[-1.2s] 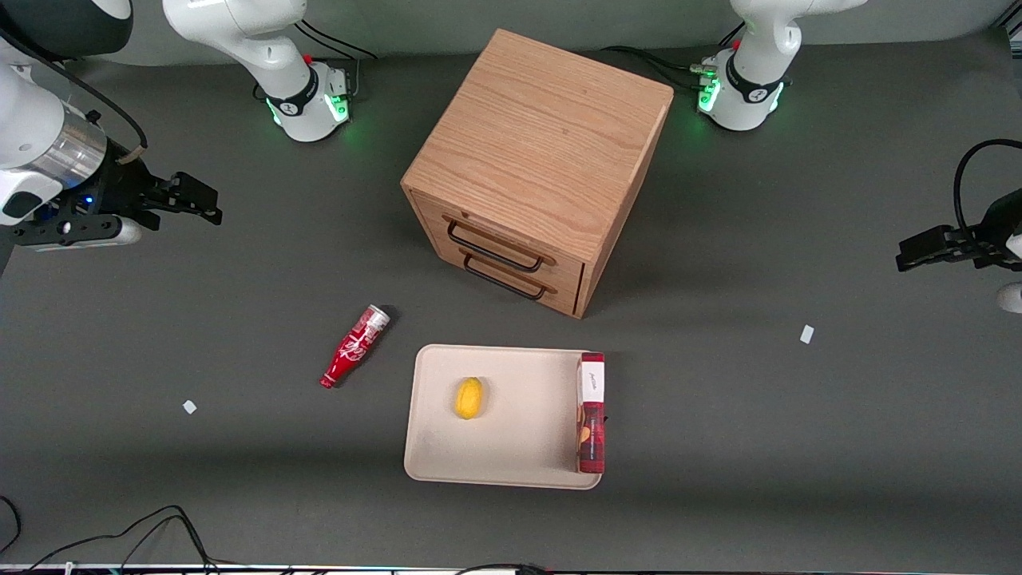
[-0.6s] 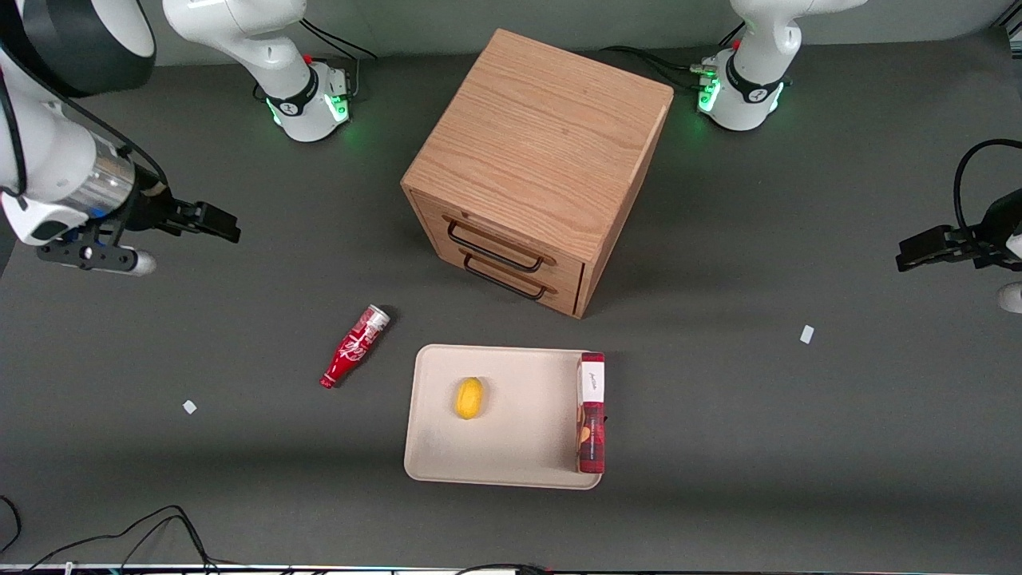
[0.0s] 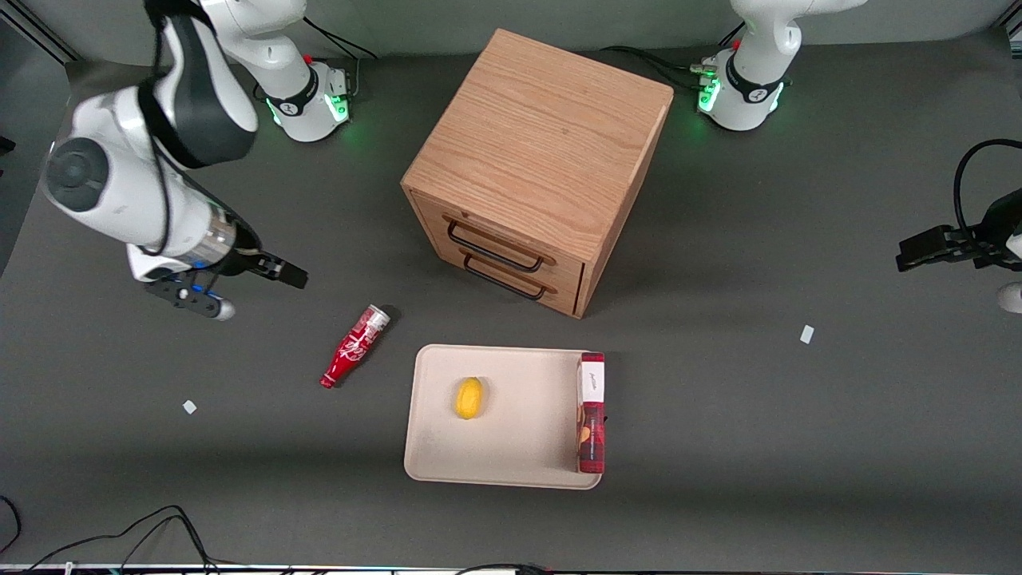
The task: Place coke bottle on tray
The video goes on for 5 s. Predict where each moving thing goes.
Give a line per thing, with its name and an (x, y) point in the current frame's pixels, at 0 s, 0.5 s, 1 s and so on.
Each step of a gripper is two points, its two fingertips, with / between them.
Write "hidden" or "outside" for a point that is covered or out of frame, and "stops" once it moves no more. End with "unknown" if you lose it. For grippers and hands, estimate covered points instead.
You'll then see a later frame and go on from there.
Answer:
red coke bottle: (356, 345) (356, 345) (356, 345) (356, 345) (356, 345) (357, 346) (348, 338) (332, 322) (316, 306) (279, 294) (297, 339)
gripper: (262, 267)/(305, 284) (305, 290)/(340, 311) (331, 316)/(360, 339) (348, 324)/(375, 347) (350, 330)/(377, 352) (351, 332)/(377, 354) (358, 339)/(373, 352) (357, 337)/(372, 350) (318, 299)/(338, 313) (266, 272)/(292, 286) (290, 327)/(317, 341)

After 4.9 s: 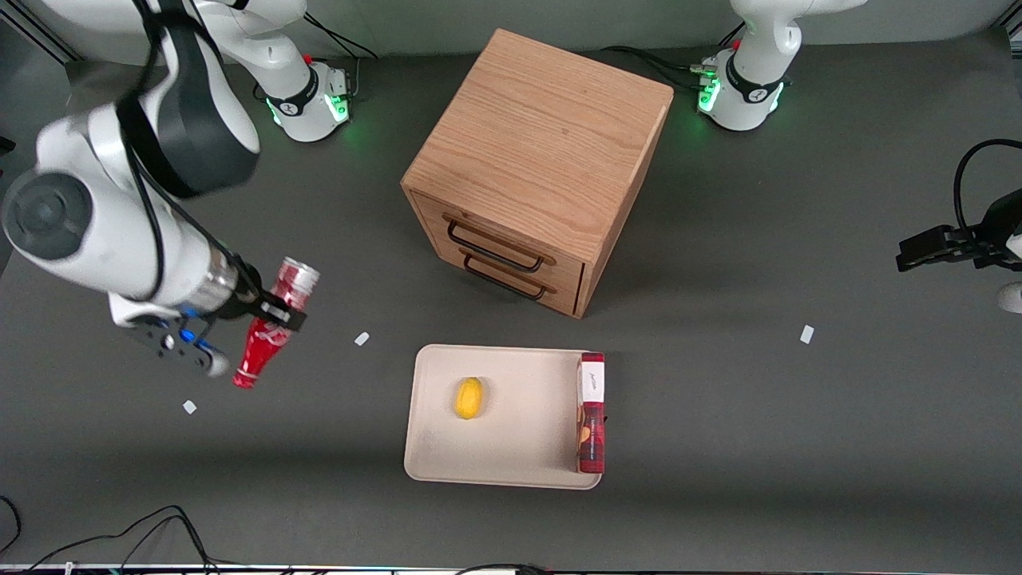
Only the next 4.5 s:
red coke bottle: (276, 321) (357, 389) (412, 410) (422, 415) (426, 413) (430, 410) (433, 410) (436, 410) stops
gripper: (273, 305)/(300, 319) (352, 377)/(379, 384) (403, 401)/(429, 405) (410, 406)/(435, 408) (414, 406)/(439, 408) (404, 408)/(447, 411) (403, 408)/(445, 411) (402, 409)/(445, 412) (379, 389)/(427, 393) (314, 321)/(368, 328)

